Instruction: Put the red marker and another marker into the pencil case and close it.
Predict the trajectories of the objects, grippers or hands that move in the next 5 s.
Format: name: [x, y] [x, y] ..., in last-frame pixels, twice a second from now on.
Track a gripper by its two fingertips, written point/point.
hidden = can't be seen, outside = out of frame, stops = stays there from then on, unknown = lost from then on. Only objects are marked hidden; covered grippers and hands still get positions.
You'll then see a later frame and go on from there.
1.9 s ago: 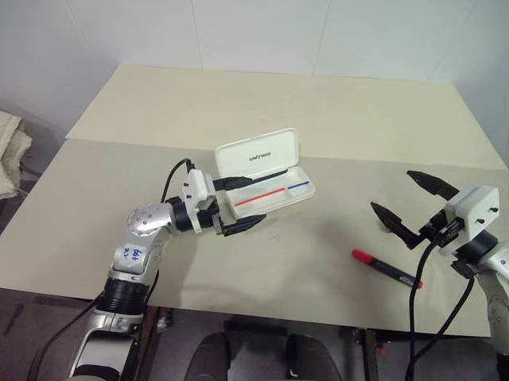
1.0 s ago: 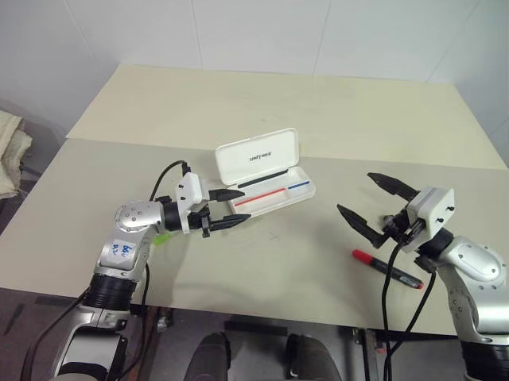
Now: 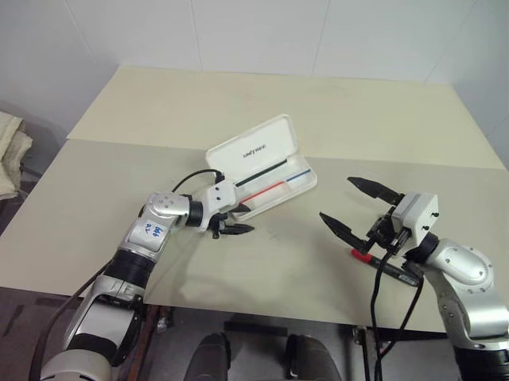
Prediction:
white pencil case: [262, 167] [267, 172] [272, 177] [284, 209] [284, 210] [284, 210] [284, 210] [280, 210] [274, 210] stops
black marker with red cap: [387, 268] [387, 268] [387, 268] [387, 268] [387, 268] [387, 268] [387, 268] [385, 265] [381, 260] [360, 244] [293, 226]
green highlighter: hidden hidden hidden hidden hidden [177, 227] hidden hidden [169, 228] [168, 228] [165, 228]
small gray eraser: hidden hidden [389, 223] [389, 223] [389, 223] [389, 223] [389, 223] [387, 221] [381, 218] [379, 217] hidden
left gripper: [251, 210]/[255, 229] [254, 212]/[257, 225] [256, 213]/[259, 221] [254, 241]/[256, 248] [262, 241]/[260, 264] [265, 245]/[261, 283] [278, 221]/[277, 262] [242, 213]/[242, 255] [222, 208]/[225, 251] [220, 207]/[224, 249] [212, 207]/[218, 247]
right gripper: [348, 178]/[319, 212] [353, 182]/[331, 220] [358, 186]/[342, 228] [357, 185]/[343, 227] [351, 187]/[336, 229] [348, 192]/[335, 233] [368, 212]/[351, 247] [402, 247]/[389, 277] [379, 251]/[373, 264] [358, 237]/[355, 248] [292, 218]/[290, 231]

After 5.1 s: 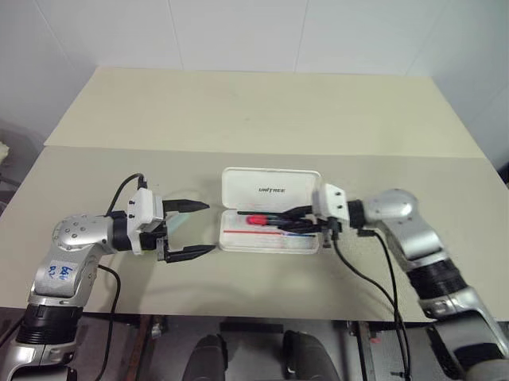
black marker with red cap: [279, 223] [274, 229] [269, 216] [269, 216] [269, 216] [269, 216] [269, 216] [270, 216] [271, 216] [273, 216] [274, 222]
green highlighter: [165, 228] [165, 228] [165, 228] [165, 228] [165, 228] [166, 231] [169, 234] [184, 234] [218, 233] [252, 232] [258, 242]
left gripper: [210, 206]/[216, 246] [210, 208]/[218, 248] [210, 207]/[217, 248] [191, 209]/[204, 245] [157, 219]/[175, 247] [164, 223]/[179, 243] [169, 227]/[180, 239] [187, 226]/[195, 237] [221, 225]/[226, 238] [256, 224]/[257, 239] [263, 219]/[263, 251]
right gripper: [279, 214]/[277, 227] [270, 223]/[270, 233] [262, 205]/[266, 242] [282, 202]/[285, 246] [315, 192]/[309, 236] [313, 193]/[306, 237] [311, 193]/[303, 237] [311, 195]/[302, 238] [320, 199]/[307, 241] [328, 203]/[312, 244] [330, 200]/[311, 241]

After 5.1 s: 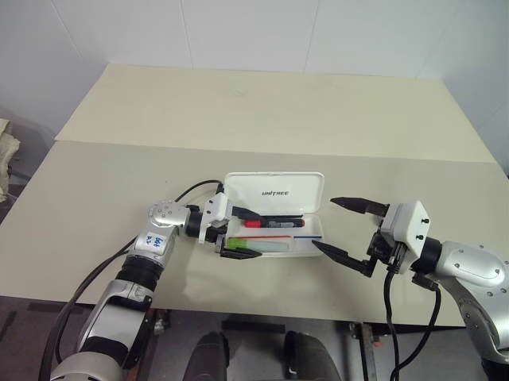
small gray eraser: hidden hidden [382, 218] [378, 218] [376, 214] [352, 214] [324, 223] [311, 234] [305, 237] stops
left gripper: [263, 218]/[262, 254] [264, 211]/[262, 248] [251, 206]/[252, 246] [237, 201]/[239, 241] [232, 196]/[234, 237] [227, 205]/[231, 246] [224, 216]/[228, 256] [223, 214]/[228, 255] [222, 211]/[226, 247] [217, 211]/[219, 234] [212, 215]/[213, 219]
right gripper: [330, 199]/[311, 240] [344, 194]/[317, 221] [370, 197]/[342, 212] [378, 204]/[353, 213] [377, 203]/[367, 207] [351, 206]/[346, 212] [321, 217]/[316, 226] [308, 229]/[304, 240] [308, 223]/[305, 239] [326, 201]/[318, 229] [340, 183]/[328, 221]

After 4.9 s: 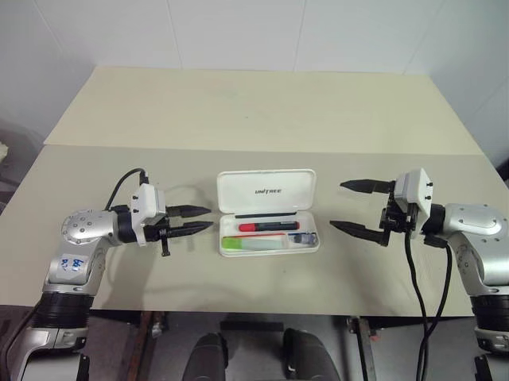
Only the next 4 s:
white pencil case: [270, 213] [271, 213] [273, 213] [277, 223] [278, 231] [282, 232] [281, 232] [277, 232] [275, 232]
left gripper: [212, 210]/[214, 223] [218, 195]/[219, 198] [225, 170]/[227, 173] [243, 180]/[244, 183] [264, 222]/[265, 225] [274, 232]/[275, 235] [270, 224]/[271, 231] [229, 205]/[234, 231] [225, 183]/[236, 221]
right gripper: [340, 184]/[329, 221] [338, 182]/[327, 219] [337, 180]/[324, 218] [336, 180]/[323, 217] [346, 173]/[330, 210] [346, 173]/[327, 211] [340, 181]/[321, 216] [348, 194]/[330, 227] [367, 212]/[348, 247]

